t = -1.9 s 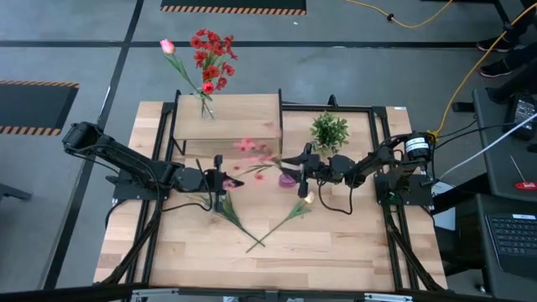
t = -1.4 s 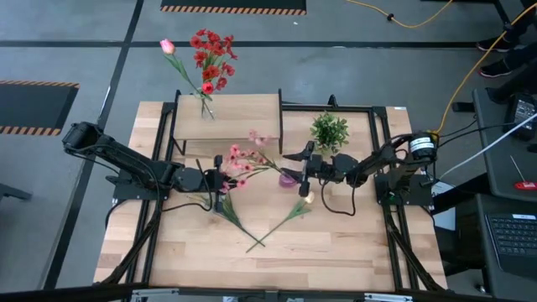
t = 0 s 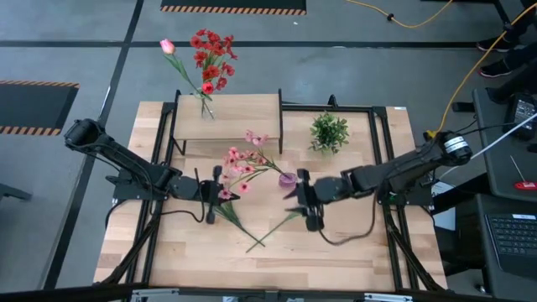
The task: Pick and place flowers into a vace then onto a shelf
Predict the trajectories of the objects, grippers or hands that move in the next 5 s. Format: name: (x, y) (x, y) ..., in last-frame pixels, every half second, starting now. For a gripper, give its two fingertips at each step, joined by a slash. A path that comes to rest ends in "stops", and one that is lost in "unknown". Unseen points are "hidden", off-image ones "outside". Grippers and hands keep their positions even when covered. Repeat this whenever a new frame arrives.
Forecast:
white tulip: (285, 220) (285, 220) (285, 220) (285, 220) (285, 219) (285, 219) (286, 218) (288, 217) (291, 229) (293, 239) (289, 231)
robot's left gripper: (240, 198)/(240, 198) (236, 215)/(236, 215) (242, 237)/(242, 237) (244, 240)/(244, 240) (244, 239)/(244, 239) (244, 239)/(244, 239) (244, 239)/(244, 239) (244, 239)/(244, 239) (246, 233)/(245, 235) (247, 229)/(246, 233) (257, 227)/(256, 234)
robot's right gripper: (285, 209)/(283, 198) (285, 227)/(284, 216) (282, 227)/(281, 217) (287, 221)/(286, 212) (287, 222)/(286, 213) (290, 222)/(289, 214) (291, 220)/(291, 217) (296, 221)/(296, 220) (303, 232)/(303, 232) (307, 236)/(307, 236) (302, 230)/(302, 230)

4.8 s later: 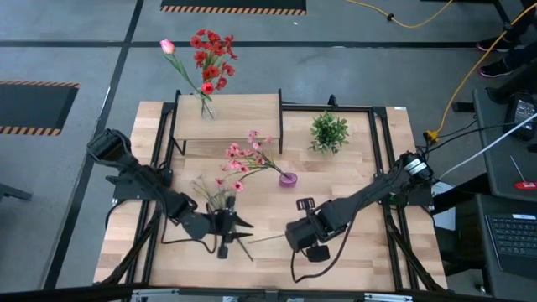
white tulip: (290, 233) (288, 227) (288, 226) (287, 223) (287, 224) (287, 224) (288, 219) (289, 214) (290, 211) (294, 203) (295, 196)
robot's left gripper: (253, 228)/(252, 234) (257, 229)/(257, 236) (255, 231)/(255, 238) (251, 230)/(251, 237) (254, 227)/(254, 228) (254, 228)/(254, 228) (255, 224)/(255, 225) (252, 229)/(252, 229) (249, 220)/(249, 220) (251, 213)/(251, 213) (254, 206)/(254, 206)
robot's right gripper: (304, 232)/(304, 232) (299, 226)/(299, 226) (297, 225)/(297, 225) (294, 224)/(294, 224) (294, 224)/(294, 224) (291, 227)/(290, 222) (284, 228)/(283, 220) (292, 223)/(292, 223) (295, 229)/(295, 229) (299, 237)/(299, 237) (319, 257)/(319, 257)

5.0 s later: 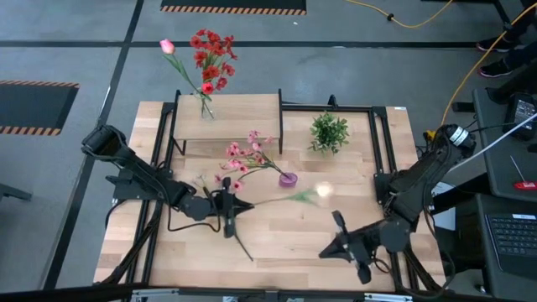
white tulip: (295, 196) (295, 205) (293, 214) (290, 219) (290, 214) (292, 204) (293, 203) (294, 202) (301, 197) (304, 188) (302, 180)
robot's left gripper: (254, 206)/(254, 206) (257, 211)/(257, 211) (257, 213)/(257, 213) (257, 214)/(257, 215) (258, 213)/(258, 213) (261, 204)/(261, 204) (262, 202)/(262, 202) (261, 204)/(261, 204) (255, 218)/(254, 224) (247, 232)/(246, 239) (240, 240)/(238, 246)
robot's right gripper: (319, 257)/(319, 257) (297, 240)/(297, 239) (279, 220)/(279, 219) (274, 215)/(274, 214) (276, 221)/(273, 210) (275, 217)/(273, 205) (275, 215)/(273, 205) (275, 210)/(275, 209) (280, 206)/(280, 206) (284, 198)/(284, 198) (286, 180)/(286, 180)

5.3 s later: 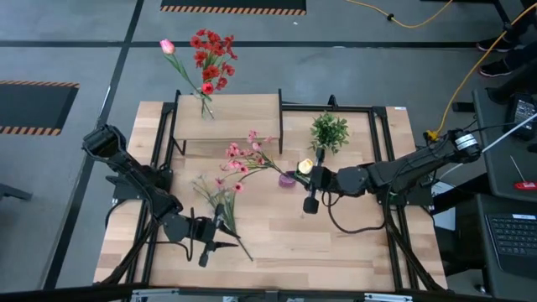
white tulip: (300, 174) (302, 169) (298, 165) (295, 166) (299, 165) (304, 163) (312, 164) (315, 167) stops
robot's left gripper: (240, 239)/(239, 245) (240, 239)/(239, 245) (240, 238)/(239, 245) (240, 239)/(239, 245) (240, 238)/(239, 245) (240, 238)/(239, 245) (241, 237)/(239, 244) (241, 236)/(240, 242) (241, 236)/(240, 242) (241, 236)/(240, 241) (235, 230)/(235, 232)
robot's right gripper: (286, 174)/(286, 174) (290, 168)/(290, 168) (288, 166)/(288, 166) (285, 167)/(285, 167) (289, 166)/(289, 165) (289, 169)/(291, 165) (291, 173)/(294, 165) (300, 176)/(303, 168) (310, 193)/(312, 184) (307, 212)/(308, 203) (295, 219)/(295, 217)

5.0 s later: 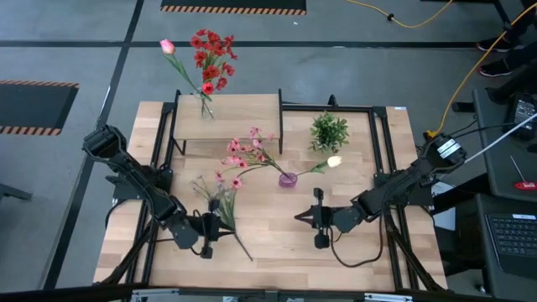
robot's left gripper: (235, 230)/(235, 232) (229, 229)/(229, 229) (226, 227)/(226, 227) (230, 219)/(229, 224) (232, 213)/(231, 224) (231, 217)/(228, 227) (229, 218)/(226, 228) (229, 220)/(226, 230) (229, 222)/(227, 228) (227, 227)/(227, 227) (230, 227)/(230, 228)

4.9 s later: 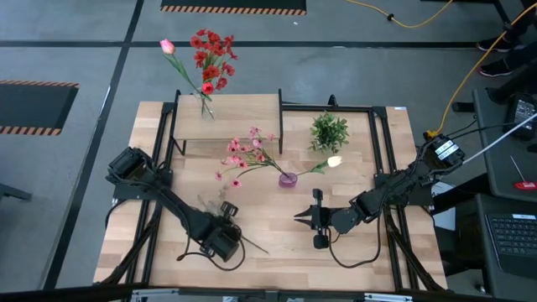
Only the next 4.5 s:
pale wildflower sprig with thin leaves: (224, 224) (235, 219) (241, 215) (244, 212) (244, 211) (245, 209) (247, 207) (248, 206) (249, 210) (250, 213)
robot's left gripper: (227, 227)/(227, 227) (240, 223)/(240, 223) (249, 223)/(249, 223) (251, 218)/(251, 218) (251, 218)/(251, 218) (251, 217)/(251, 217) (252, 214)/(252, 214) (255, 212)/(255, 212) (258, 210)/(258, 210) (257, 214)/(256, 215)
robot's right gripper: (295, 220)/(295, 217) (291, 220)/(291, 217) (289, 223)/(290, 220) (273, 226)/(275, 217) (262, 233)/(265, 224) (261, 232)/(263, 223) (260, 233)/(262, 224) (259, 230)/(261, 222) (260, 228)/(261, 224) (262, 226)/(262, 226)

